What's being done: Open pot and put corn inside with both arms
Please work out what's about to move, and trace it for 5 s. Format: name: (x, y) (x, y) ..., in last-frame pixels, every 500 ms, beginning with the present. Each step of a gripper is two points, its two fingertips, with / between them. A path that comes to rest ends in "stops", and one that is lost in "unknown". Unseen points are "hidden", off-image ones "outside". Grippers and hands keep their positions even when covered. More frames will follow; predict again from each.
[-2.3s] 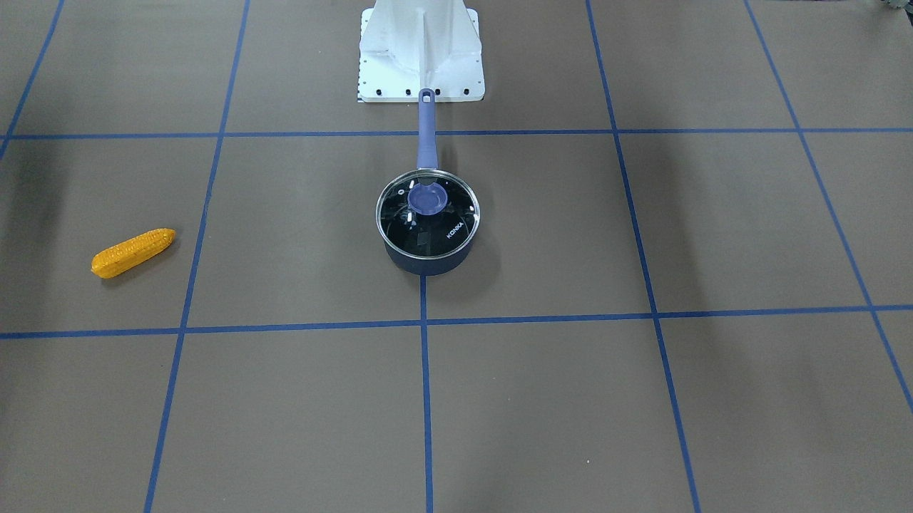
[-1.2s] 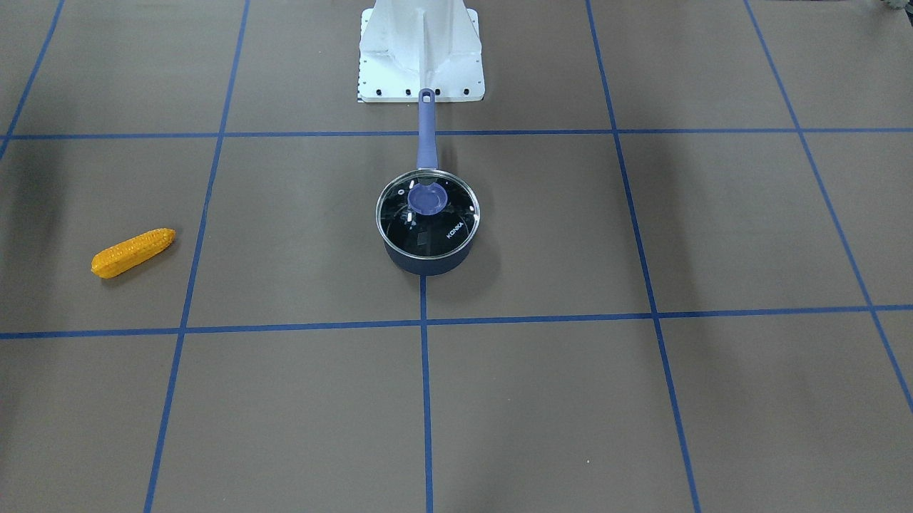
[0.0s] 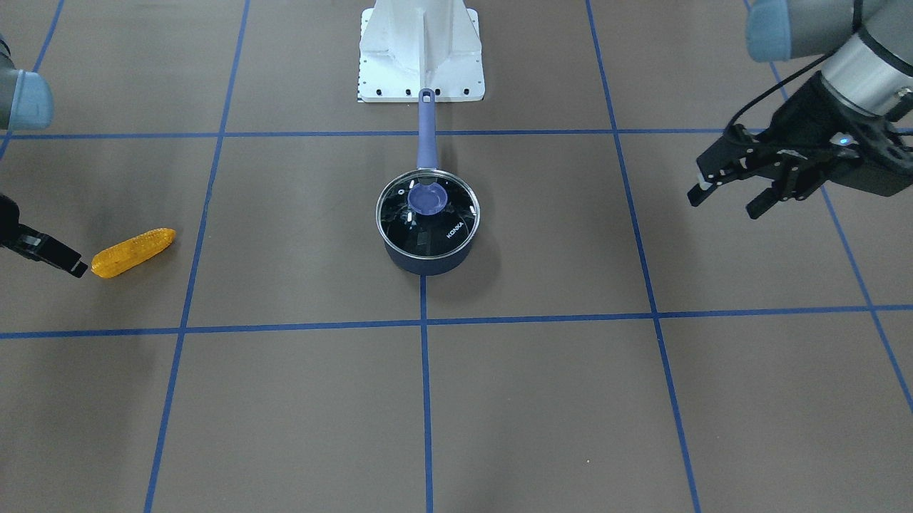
yellow corn cob: (133, 252) (133, 252) (133, 252) (133, 252) (133, 253) (135, 256) (140, 261) (138, 266) (136, 270) (135, 275) (134, 281)
robot's left gripper: (750, 214)/(696, 201) (620, 184)/(559, 176) (528, 190)/(465, 186) (494, 202)/(431, 201) (483, 206)/(420, 205) (480, 212)/(418, 213) (479, 216)/(417, 217) (475, 219)/(415, 220) (466, 215)/(409, 215) (456, 204)/(402, 202) (457, 202)/(406, 201)
robot's right gripper: (82, 273)/(36, 255) (111, 250)/(68, 233) (134, 250)/(90, 233) (143, 258)/(99, 243) (146, 262)/(104, 248) (150, 266)/(121, 255) (151, 266)/(133, 260) (152, 269)/(136, 264) (143, 275)/(127, 270) (142, 285)/(125, 279) (141, 288)/(124, 281)

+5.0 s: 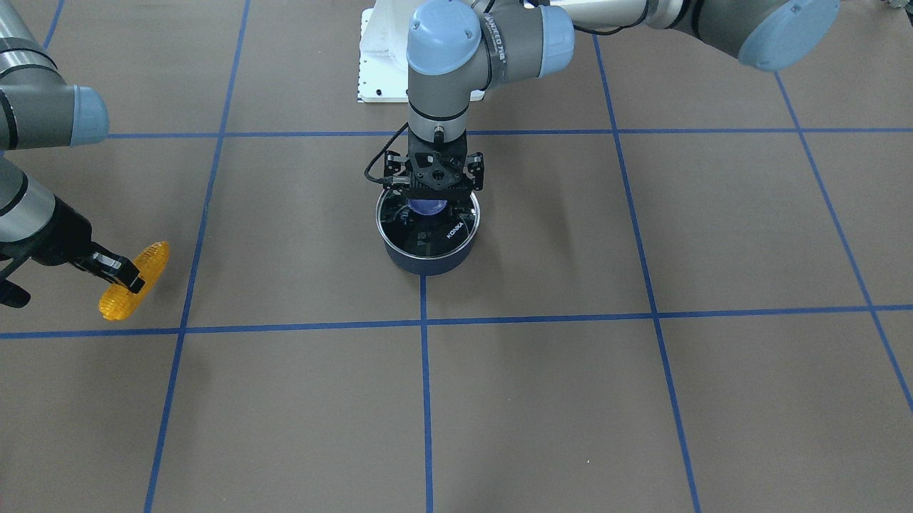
yellow corn cob: (134, 281) (133, 282) (135, 282) (141, 282) (206, 258) (271, 235) (325, 217) (358, 211) (390, 205) (415, 209) (424, 228)
glass lid with blue knob: (428, 212) (429, 213) (431, 212) (438, 208) (521, 212) (604, 216) (667, 218) (686, 217) (706, 217) (719, 217) (718, 220)
robot's left gripper: (457, 202)/(406, 201) (453, 203)/(406, 202) (447, 203)/(409, 202) (459, 198)/(421, 193) (538, 199)/(500, 191) (634, 210)/(597, 200) (703, 211)/(666, 201) (729, 206)/(694, 195) (739, 210)/(705, 199) stops
robot's right gripper: (141, 288)/(124, 281) (140, 288)/(123, 282) (140, 288)/(123, 282) (147, 288)/(130, 282) (179, 276)/(162, 268) (271, 252)/(253, 244) (350, 217)/(330, 211) (394, 206)/(375, 201) (416, 204)/(397, 199) (423, 204)/(405, 199) (437, 206)/(406, 200)

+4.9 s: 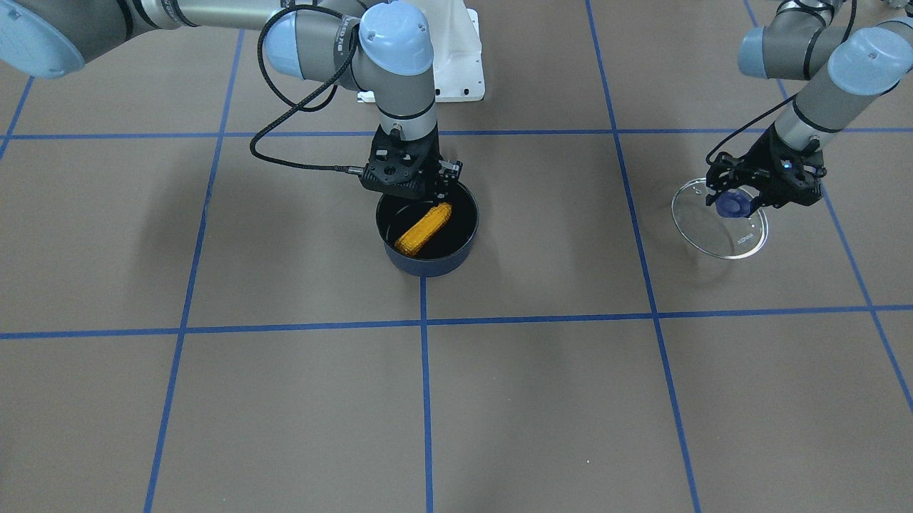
glass lid with blue knob: (719, 218) (716, 225) (712, 233) (710, 237) (709, 241) stops
robot's left gripper: (742, 214)/(708, 203) (739, 217)/(706, 207) (733, 230)/(701, 220) (731, 235)/(699, 225) (730, 239)/(697, 229) (731, 242)/(694, 231) (745, 243)/(699, 228) (820, 245)/(772, 226) (898, 241)/(846, 219) outside/(890, 213) outside
robot's right gripper: (432, 205)/(409, 200) (441, 213)/(392, 204) (429, 225)/(374, 215) (427, 227)/(372, 218) (427, 228)/(371, 218) (425, 229)/(369, 220) (407, 243)/(349, 233) (276, 295)/(210, 292) (126, 314)/(56, 315) outside outside

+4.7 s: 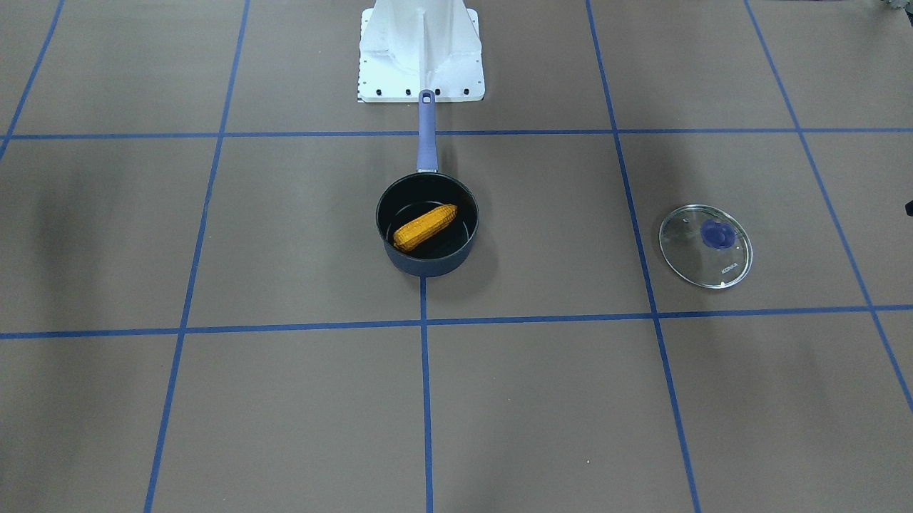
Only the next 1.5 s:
robot's left gripper: outside/(907, 212) outside outside outside

